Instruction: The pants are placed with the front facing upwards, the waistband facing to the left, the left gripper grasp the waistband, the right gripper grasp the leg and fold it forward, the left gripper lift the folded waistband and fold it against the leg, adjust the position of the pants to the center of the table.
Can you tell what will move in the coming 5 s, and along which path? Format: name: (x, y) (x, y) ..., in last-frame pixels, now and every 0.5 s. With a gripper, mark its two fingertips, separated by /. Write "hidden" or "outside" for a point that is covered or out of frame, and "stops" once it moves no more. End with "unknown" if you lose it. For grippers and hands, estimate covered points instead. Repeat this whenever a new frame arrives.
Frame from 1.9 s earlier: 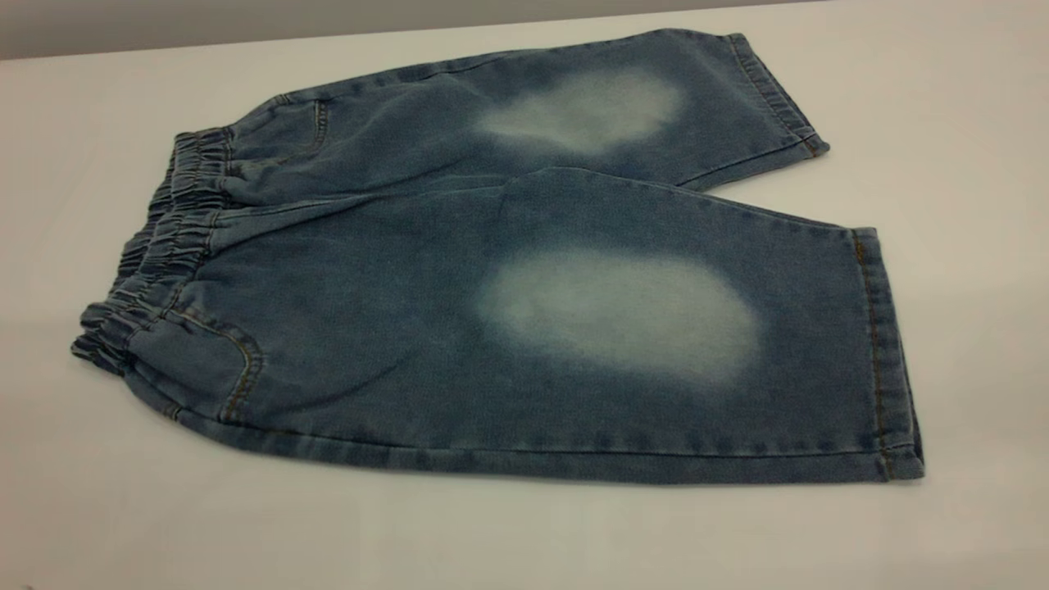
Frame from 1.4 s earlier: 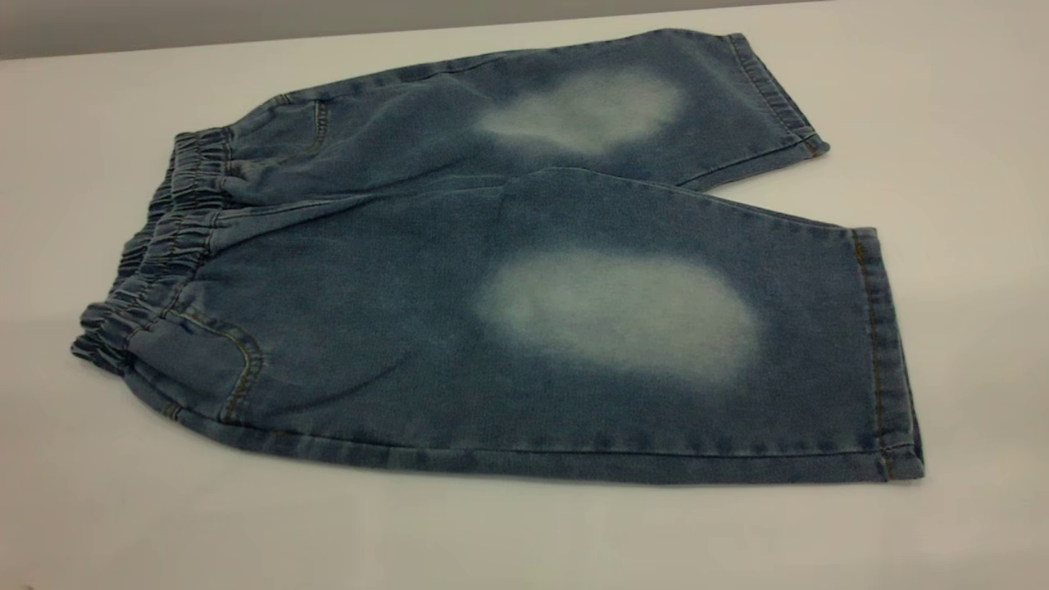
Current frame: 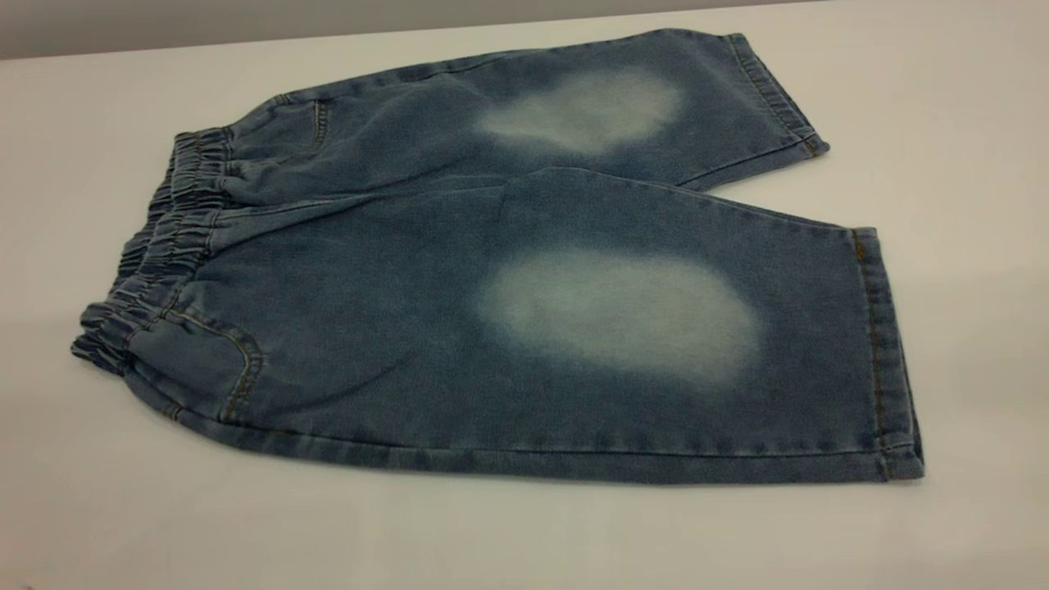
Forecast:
left gripper: outside outside outside outside outside outside outside (99, 337)/(45, 394) (117, 315)/(74, 375) (126, 312)/(96, 359) (133, 316)/(116, 343)

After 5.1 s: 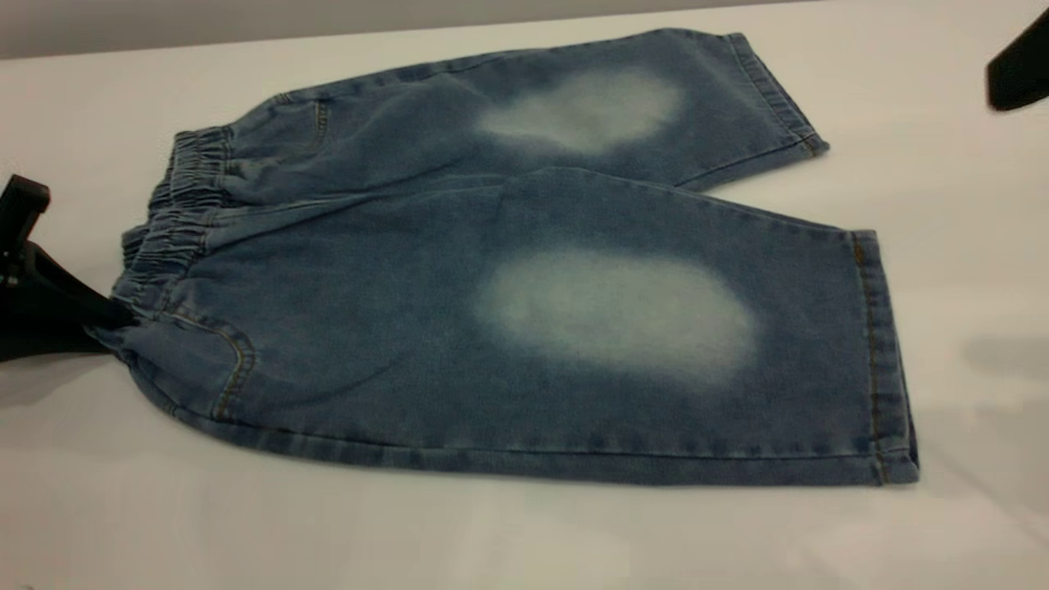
blue denim pants: (516, 267) (516, 267) (518, 267) (518, 267) (521, 264) (524, 261) (508, 290) (493, 339) (466, 261) (435, 168) (399, 131)
left gripper: (134, 316)/(121, 339) (138, 312)/(123, 335) (144, 297)/(129, 321) (145, 295)/(131, 320) (147, 294)/(132, 318) (150, 290)/(136, 315) (105, 297)/(89, 323) (65, 314)/(50, 340) (34, 195)/(23, 219) (20, 102)/(11, 121) outside
right gripper: (990, 88)/(1047, 161) (899, 308)/(1000, 380) (860, 415)/(959, 482) (816, 429)/(900, 501) (806, 409)/(863, 462) (850, 414)/(872, 434) (883, 394)/(904, 414) (954, 353)/(981, 377) (955, 148)/(977, 166) (890, 10)/(910, 28) outside

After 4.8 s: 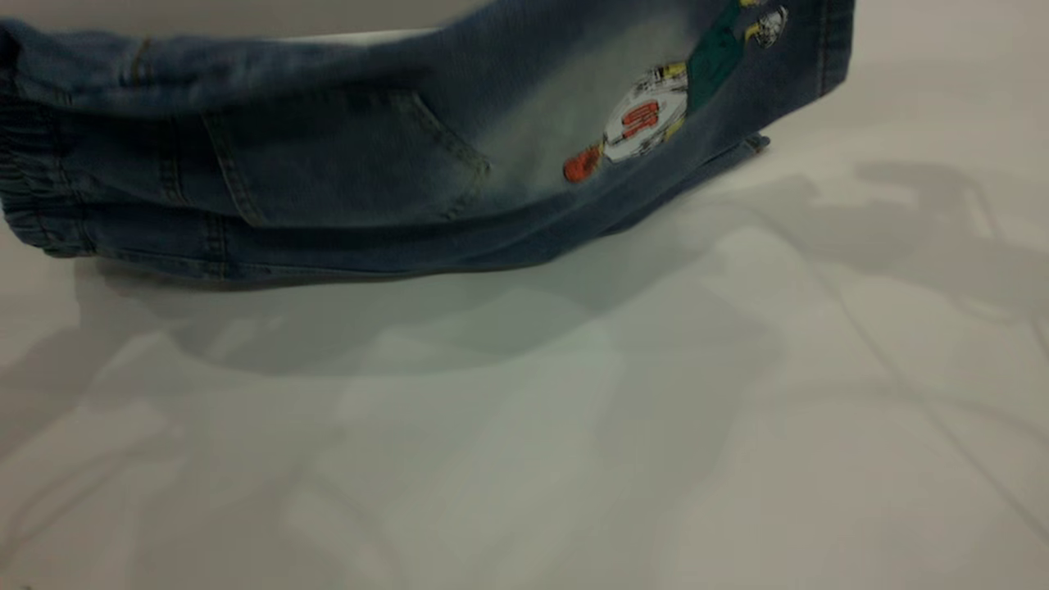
blue denim pants: (410, 131) (377, 131) (356, 137) (354, 151) (352, 164) (403, 184) (395, 192) (383, 200) stops
right gripper: outside outside (666, 2)/(679, 9) (660, 8)/(673, 18) (653, 13)/(667, 26) (657, 13)/(670, 26) (614, 2)/(633, 12) (549, 0)/(612, 22) (511, 0)/(586, 29) (504, 0)/(580, 33) (504, 0)/(579, 35)

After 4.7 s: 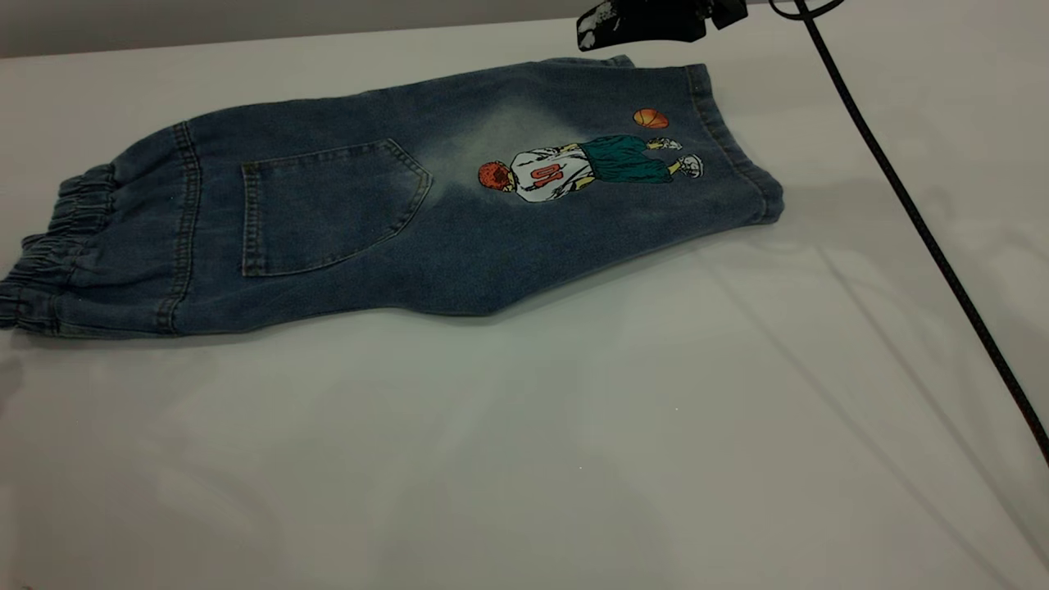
blue denim pants: (380, 202) (380, 202) (380, 202) (380, 202) (380, 202) (380, 202) (379, 202) (372, 204) (358, 208) (330, 223) (311, 232)
left gripper: outside outside outside outside outside (67, 249)/(28, 326) (74, 265)/(46, 317) (67, 266)/(54, 288) (29, 223)/(20, 243) outside outside
right gripper: (503, 0)/(579, 34) (504, 0)/(580, 36) (505, 0)/(581, 37) (502, 0)/(578, 40) (496, 0)/(572, 43) (491, 0)/(565, 46) (452, 11)/(529, 64) (375, 62)/(457, 106) (274, 167)/(361, 176) (160, 273)/(258, 261) (103, 336)/(206, 315)

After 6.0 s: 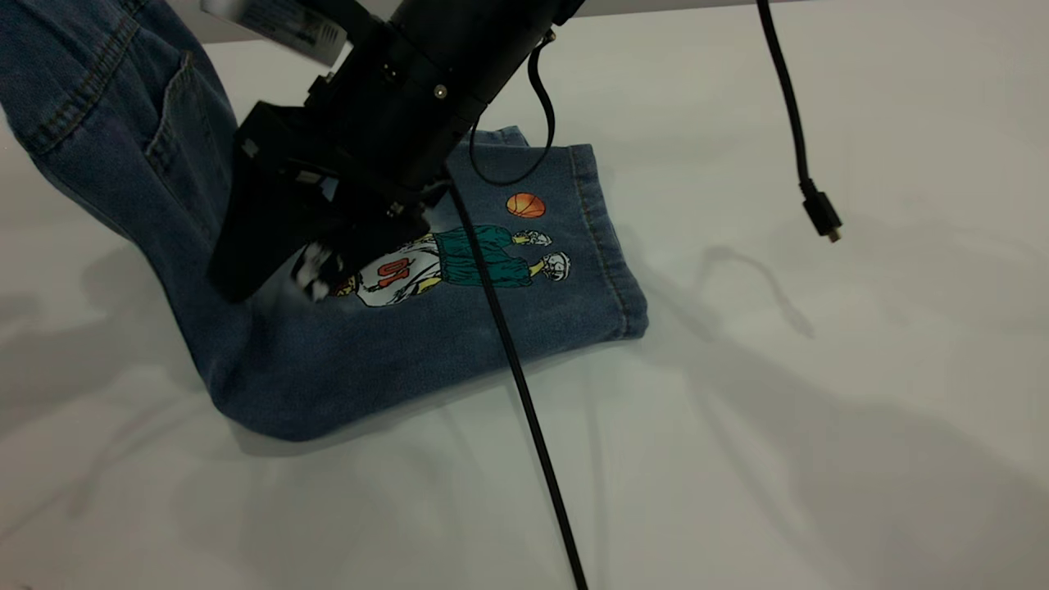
blue denim pants: (308, 229) (331, 229) (341, 229) (359, 237) (380, 245) (410, 258) (424, 275) (432, 269) stops
left gripper: outside outside outside outside outside (440, 90)/(429, 108) (490, 125)/(476, 144) (383, 13)/(363, 74) outside outside outside
right gripper: (226, 290)/(310, 287) (276, 282)/(352, 270) (300, 253)/(374, 234) outside outside outside outside outside outside outside (261, 225)/(358, 195)

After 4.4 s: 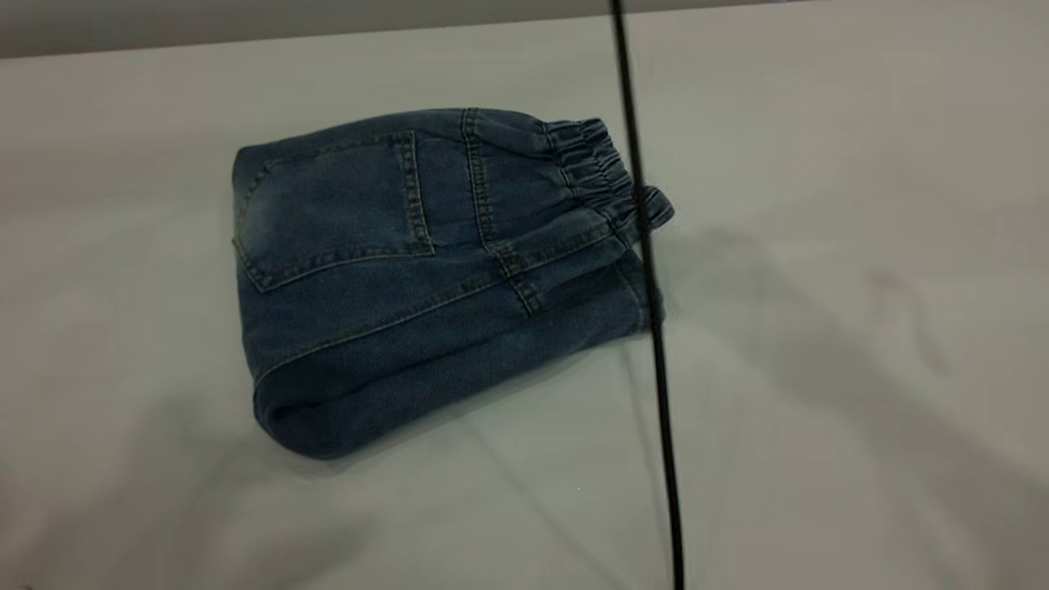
blue denim pants: (433, 269) (433, 269) (433, 270) (452, 286) (533, 300) (572, 305) stops
right gripper: outside (249, 221)/(347, 192) (370, 260)/(450, 221) (439, 299)/(513, 259) (516, 320)/(591, 285) (534, 179)/(615, 147) outside outside outside outside outside

